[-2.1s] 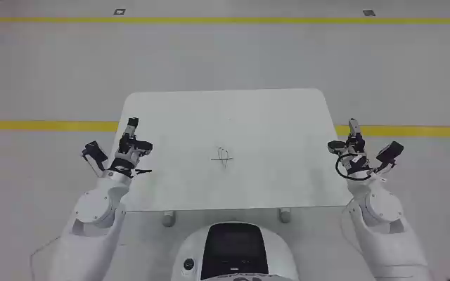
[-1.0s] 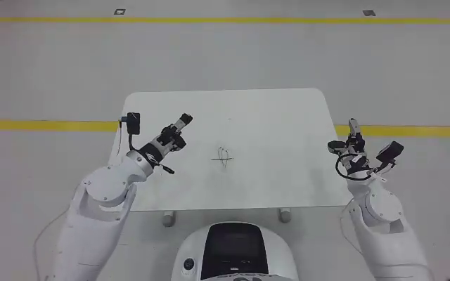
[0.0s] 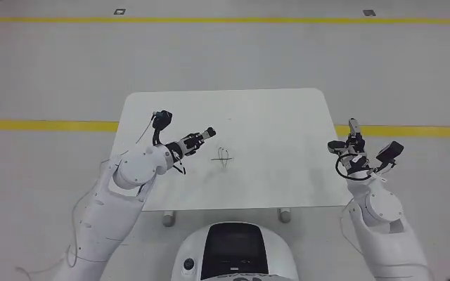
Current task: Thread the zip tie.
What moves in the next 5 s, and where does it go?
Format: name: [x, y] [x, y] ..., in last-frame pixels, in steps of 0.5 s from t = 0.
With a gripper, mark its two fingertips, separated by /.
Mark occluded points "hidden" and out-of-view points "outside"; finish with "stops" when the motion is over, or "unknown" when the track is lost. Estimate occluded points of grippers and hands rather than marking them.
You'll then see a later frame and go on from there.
robot's left gripper: [189, 145]/[213, 130] [192, 147]/[223, 142] [194, 141]/[228, 139] [198, 148]/[232, 151] [198, 148]/[232, 151] [195, 148]/[230, 153] [196, 150]/[231, 158] [196, 151]/[230, 161] [194, 148]/[228, 159] [198, 150]/[232, 160] [201, 151]/[236, 157]

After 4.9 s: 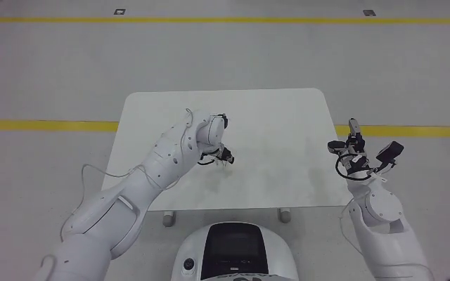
robot's left gripper: [199, 151]/[234, 160] [204, 150]/[238, 155] [204, 151]/[239, 156] [209, 150]/[234, 154] [216, 155]/[225, 156] [212, 155]/[224, 156] [214, 156]/[225, 157] [215, 158]/[224, 159] stops

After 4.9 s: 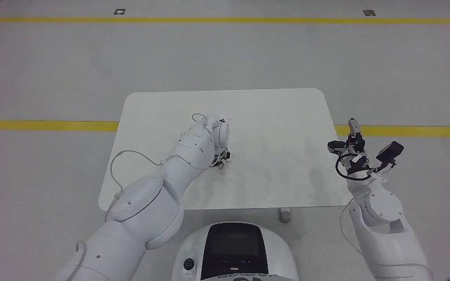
robot's left gripper: [216, 159]/[222, 160] [218, 160]/[218, 160] [219, 157]/[220, 157] [216, 156]/[224, 157] [217, 157]/[221, 157] [213, 156]/[222, 157] [215, 159]/[219, 159] [217, 157]/[217, 157] [218, 155]/[218, 155] [218, 153]/[218, 153] [214, 153]/[214, 153]

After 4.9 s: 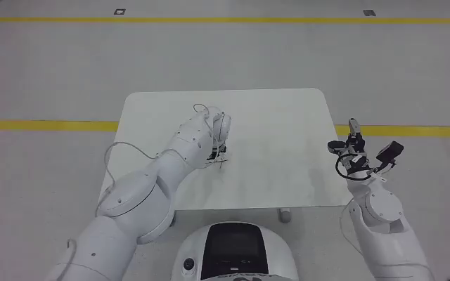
black zip tie: [214, 158] [214, 159] [214, 159] [214, 159] [213, 159] [213, 158] [213, 157] [209, 150] [202, 145] [200, 144] [196, 141]
robot's left gripper: [214, 153]/[215, 153] [213, 155]/[213, 155] [213, 158]/[213, 158] [213, 159]/[214, 159] [216, 155]/[217, 155] [215, 152]/[215, 152] [215, 152]/[215, 153] [213, 147]/[213, 147] [200, 142]/[201, 142] stops

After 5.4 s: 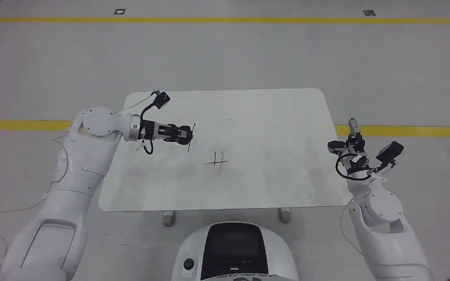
black zip tie: [191, 138] [191, 137] [191, 137] [191, 137] [191, 137] [193, 136] [197, 142] [199, 145] [200, 143] [202, 147] [202, 149]
robot's left gripper: [192, 136]/[192, 136] [188, 138]/[188, 137] [189, 136]/[189, 136] [192, 134]/[192, 134] [192, 135]/[192, 134] [192, 135]/[192, 134] [201, 143]/[201, 143] [201, 144]/[201, 144] [203, 143]/[203, 143] [203, 145]/[203, 146] [202, 147]/[203, 147]
robot's right gripper: [354, 117]/[333, 142] [354, 117]/[333, 142] [354, 117]/[333, 142] [354, 117]/[333, 142] [335, 106]/[318, 131] [295, 94]/[291, 121] [255, 114]/[261, 138] [245, 118]/[248, 146] [224, 112]/[227, 149] [222, 115]/[224, 153] [216, 116]/[219, 156]

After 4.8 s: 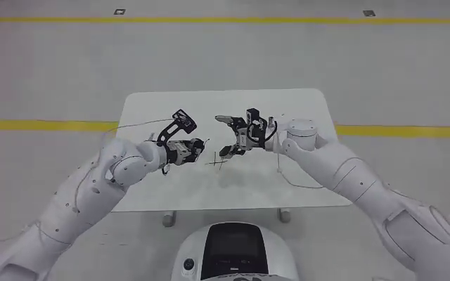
black zip tie: [202, 149] [202, 149] [200, 150] [201, 151] [201, 150] [201, 149] [201, 148] [201, 148] [202, 147] [205, 144] [207, 140]
robot's left gripper: [202, 147]/[203, 147] [202, 148]/[202, 148] [200, 149]/[200, 149] [201, 150]/[201, 150] [201, 150]/[201, 150] [201, 149]/[202, 149] [201, 148]/[201, 148] [202, 148]/[202, 148] [202, 148]/[202, 148] [200, 144]/[204, 149] [179, 128]/[205, 150]
robot's right gripper: [216, 114]/[220, 154] [212, 117]/[215, 157] [206, 133]/[208, 145] [206, 137]/[207, 144] [209, 128]/[211, 144] [208, 134]/[211, 149] [207, 135]/[209, 146] [206, 137]/[208, 143] [207, 140]/[207, 140] [209, 138]/[209, 139] [213, 136]/[213, 137]

